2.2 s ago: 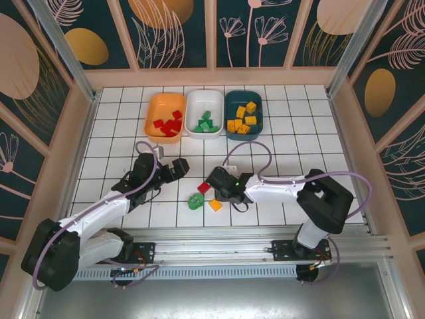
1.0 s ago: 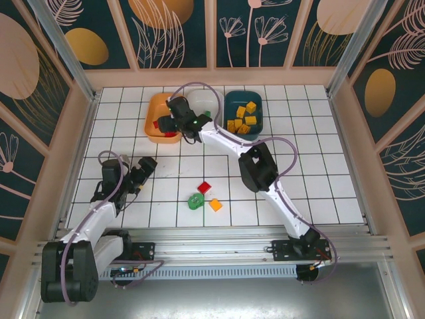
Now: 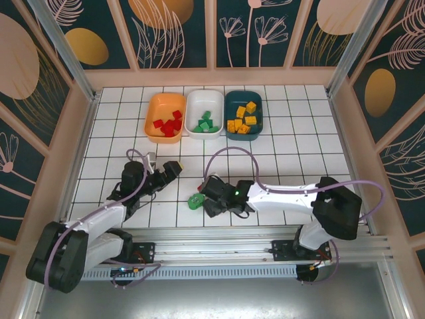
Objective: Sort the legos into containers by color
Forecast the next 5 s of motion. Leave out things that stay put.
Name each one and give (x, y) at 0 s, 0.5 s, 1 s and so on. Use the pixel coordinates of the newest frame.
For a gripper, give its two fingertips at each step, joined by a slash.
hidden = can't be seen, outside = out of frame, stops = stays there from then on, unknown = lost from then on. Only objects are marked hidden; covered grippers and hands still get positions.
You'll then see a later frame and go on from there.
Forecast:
robot's left gripper: (171, 175)/(182, 166) (171, 172)/(182, 163) (173, 172)/(183, 161) (188, 157)/(198, 147) (178, 159)/(189, 149) (146, 188)/(157, 173) (147, 188)/(158, 173) (147, 187)/(158, 172) (147, 187)/(158, 172) (147, 186)/(158, 172) (158, 183)/(168, 170)
robot's right gripper: (210, 205)/(225, 196) (214, 206)/(221, 201) (226, 172)/(232, 170) (245, 119)/(253, 119) (235, 115)/(251, 116) (190, 191)/(212, 184) (188, 206)/(209, 197) (189, 203)/(205, 196) (188, 204)/(203, 196) (189, 199)/(203, 193) (204, 127)/(218, 126)

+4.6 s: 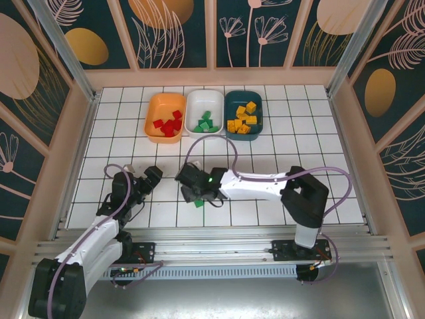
square green lego brick: (198, 201) (198, 201) (198, 201) hidden hidden hidden hidden hidden (197, 118) stops
robot's left gripper: (148, 185)/(159, 171) (162, 182)/(172, 170) (169, 174)/(179, 164) (157, 176)/(168, 163) (151, 183)/(161, 168) (151, 184)/(162, 169) (153, 185)/(164, 170) (158, 179)/(168, 166) (172, 172)/(184, 164) (200, 178)/(218, 184) (196, 187)/(209, 195)
robot's right gripper: (189, 192)/(203, 186) (206, 121)/(220, 119) (200, 114)/(219, 109) (191, 169)/(209, 161) (193, 207)/(209, 200) (195, 205)/(204, 201) (193, 190)/(200, 188) (206, 127)/(212, 127) (201, 115)/(215, 114) (235, 138)/(249, 140) (247, 150)/(260, 151)

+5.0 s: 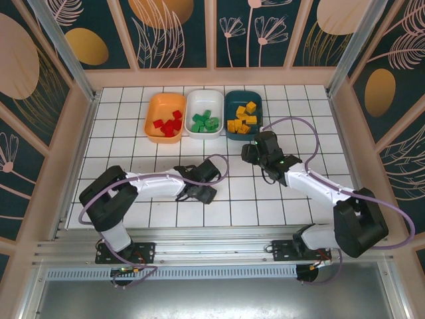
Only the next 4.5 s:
robot's left gripper: (196, 187)/(209, 195) (202, 186)/(208, 190) (170, 126)/(176, 126) (162, 118)/(170, 116) (148, 110)/(169, 104) (114, 125)/(138, 117) (114, 165)/(139, 159) (107, 154)/(131, 147) (108, 148)/(132, 142) (108, 149)/(132, 142)
robot's right gripper: (247, 150)/(259, 151) (246, 150)/(257, 152) (236, 159)/(247, 160) (240, 159)/(254, 160) (239, 144)/(263, 144) (231, 121)/(256, 116) (271, 144)/(295, 144) (286, 152)/(310, 154) (285, 144)/(308, 146) (285, 142)/(307, 144)

